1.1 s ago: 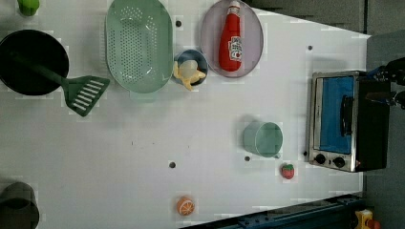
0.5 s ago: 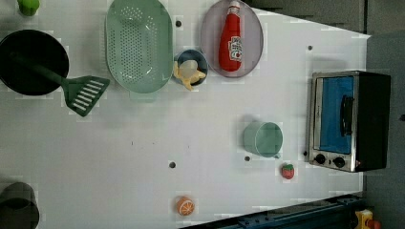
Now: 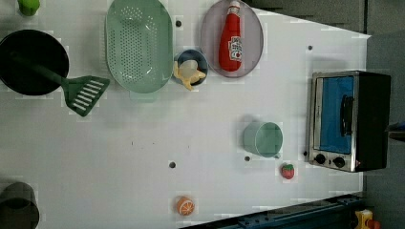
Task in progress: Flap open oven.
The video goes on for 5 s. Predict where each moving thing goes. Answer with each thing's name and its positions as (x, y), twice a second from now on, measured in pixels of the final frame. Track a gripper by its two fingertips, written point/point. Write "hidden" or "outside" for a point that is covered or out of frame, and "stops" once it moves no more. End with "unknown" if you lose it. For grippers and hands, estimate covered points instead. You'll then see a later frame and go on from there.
blue oven door with black handle: (336, 114) (336, 114) (336, 114) (336, 114) (336, 114) (336, 114) (332, 114) (324, 114) (306, 113) (302, 113) (302, 113)
black robot gripper: (383, 129)/(387, 134) (371, 138)/(375, 144) (368, 132)/(371, 136) (359, 127)/(362, 131) (351, 122)/(354, 126) (345, 117)/(347, 121) (334, 114)/(336, 118) (314, 111)/(316, 115) (285, 112)/(286, 116) (278, 110)/(279, 114) (287, 100)/(289, 105)

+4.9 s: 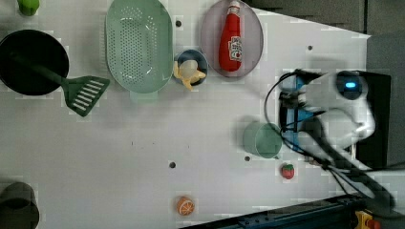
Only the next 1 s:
black robot gripper: (279, 97)/(281, 102) (312, 108)/(315, 113) (345, 119)/(349, 125)

